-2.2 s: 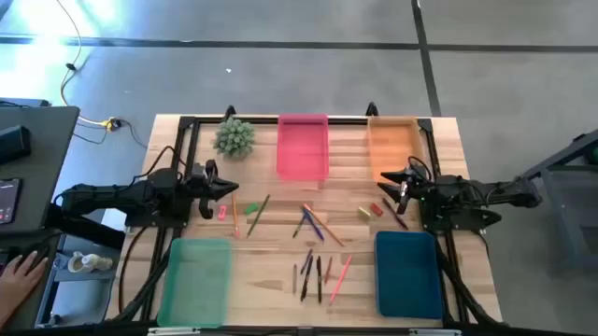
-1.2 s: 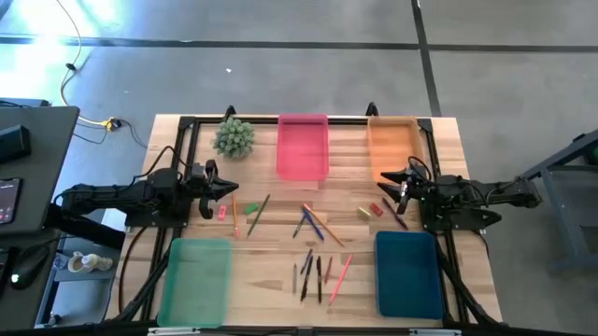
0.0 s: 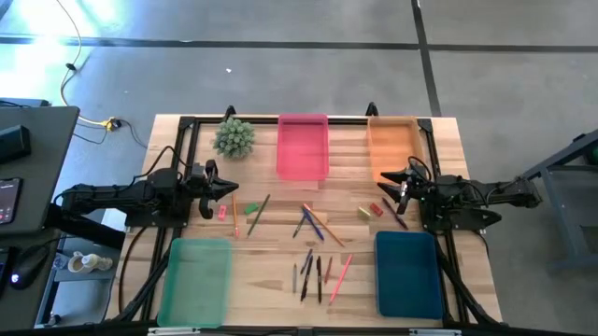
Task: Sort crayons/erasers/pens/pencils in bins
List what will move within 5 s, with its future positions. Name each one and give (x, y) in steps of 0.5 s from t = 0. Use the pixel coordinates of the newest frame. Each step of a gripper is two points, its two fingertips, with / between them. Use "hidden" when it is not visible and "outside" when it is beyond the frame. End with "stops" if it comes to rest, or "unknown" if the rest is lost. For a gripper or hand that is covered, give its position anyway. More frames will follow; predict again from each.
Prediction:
robot's left gripper: (239, 187)/(239, 187) (239, 187)/(239, 187) (239, 187)/(239, 187) (239, 187)/(239, 187) (240, 187)/(240, 192) (240, 180)/(240, 190) (235, 170)/(235, 180) (233, 175)/(237, 184) (236, 184)/(243, 192) (238, 191)/(246, 198) (242, 201)/(250, 209)

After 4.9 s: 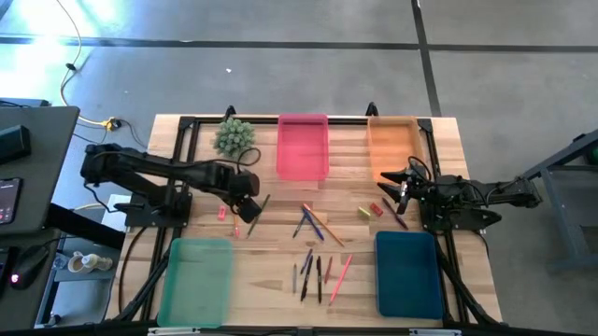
robot's left gripper: (242, 200)/(249, 208) (245, 203)/(252, 212) (245, 205)/(252, 214) (246, 206)/(252, 214) (248, 208)/(251, 212) (248, 209)/(251, 212) (247, 207)/(250, 211) (220, 218)/(222, 221) (194, 244)/(195, 248) (192, 261)/(194, 265) (198, 272)/(201, 275)

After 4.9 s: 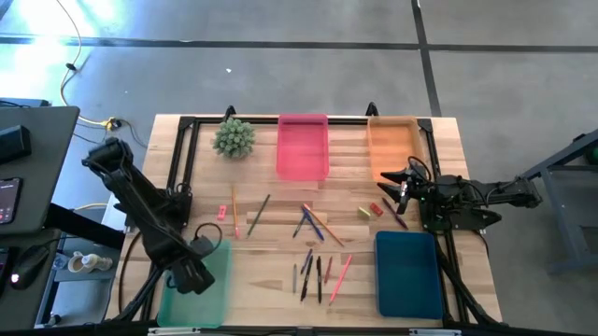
robot's left gripper: (197, 270)/(200, 274) (198, 276)/(201, 279) (192, 277)/(200, 282) (196, 283)/(206, 289) (229, 261)/(237, 266) (249, 209)/(256, 215) (252, 180)/(256, 188) (251, 167)/(255, 175) stops
robot's right gripper: (377, 183)/(380, 175) (377, 183)/(380, 175) (377, 183)/(380, 175) (378, 178)/(380, 172) (381, 174)/(381, 170) (386, 168)/(384, 166) (389, 168)/(393, 166) (389, 192)/(397, 190) (387, 199)/(397, 196) stops

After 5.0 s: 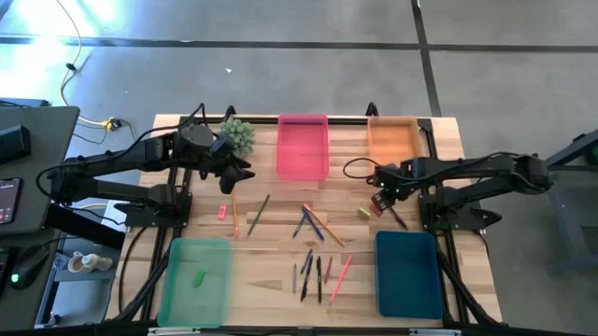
dark purple pen: (395, 214) (395, 214) (395, 214) (394, 214) (392, 215) (380, 193) (387, 159) (396, 148) (394, 159) stops
robot's left gripper: (251, 167)/(254, 175) (251, 164)/(254, 172) (249, 165)/(253, 173) (244, 170)/(249, 177) (243, 174)/(248, 181) (243, 170)/(248, 177) (241, 166)/(249, 173) (239, 171)/(247, 177) (237, 184)/(247, 188) (231, 202)/(243, 204) (229, 219)/(241, 220)
robot's right gripper: (385, 201)/(394, 196) (385, 204)/(394, 200) (387, 206)/(394, 203) (389, 205)/(391, 204) (384, 206)/(385, 205) (370, 179)/(371, 179) (380, 143)/(381, 142) (389, 139)/(390, 138) (389, 149)/(390, 148) stops

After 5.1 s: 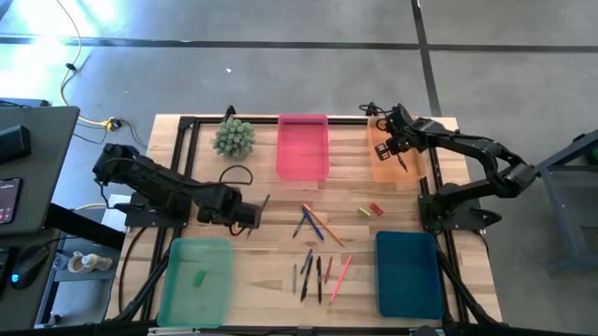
orange pencil: (235, 211) (235, 211) (235, 211) (236, 207) (239, 202) (260, 177) (276, 147) (279, 120) (287, 145) (302, 141) (302, 145)
robot's left gripper: (228, 221)/(240, 222) (230, 229)/(242, 230) (231, 232)/(240, 233) (237, 232)/(239, 233) (242, 223)/(243, 223) (262, 193)/(263, 193) (277, 161)/(278, 162) (278, 143)/(279, 143) (286, 147)/(287, 148) (292, 159)/(293, 159) (289, 163)/(290, 163)
robot's right gripper: (390, 147)/(393, 145) (388, 146)/(393, 143) (388, 146)/(393, 143) (387, 140)/(392, 136) (387, 138)/(392, 134) (387, 138)/(392, 134) (382, 141)/(387, 138) (370, 145)/(376, 142) (362, 155)/(367, 152) (358, 162)/(362, 159) (357, 163)/(362, 160)

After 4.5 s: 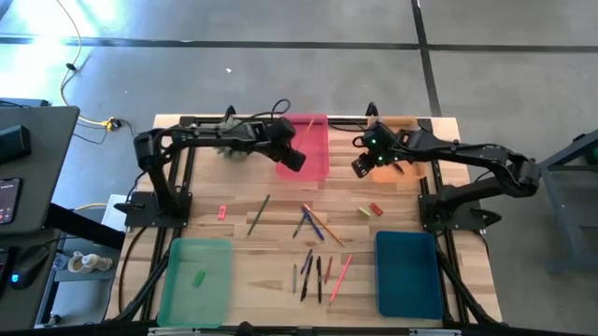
robot's left gripper: (292, 159)/(293, 159) (289, 163)/(290, 163) (287, 162)/(291, 164) (288, 150)/(290, 152) (264, 162)/(267, 165) (264, 185)/(266, 188) stops
robot's right gripper: (358, 162)/(362, 159) (357, 163)/(362, 160) (355, 168)/(360, 165) (349, 174)/(354, 170) (354, 182)/(358, 177) (356, 199)/(360, 194) (361, 209)/(367, 203) (360, 214)/(367, 207) (361, 215)/(366, 210) (364, 213)/(364, 213) (362, 207)/(362, 207)

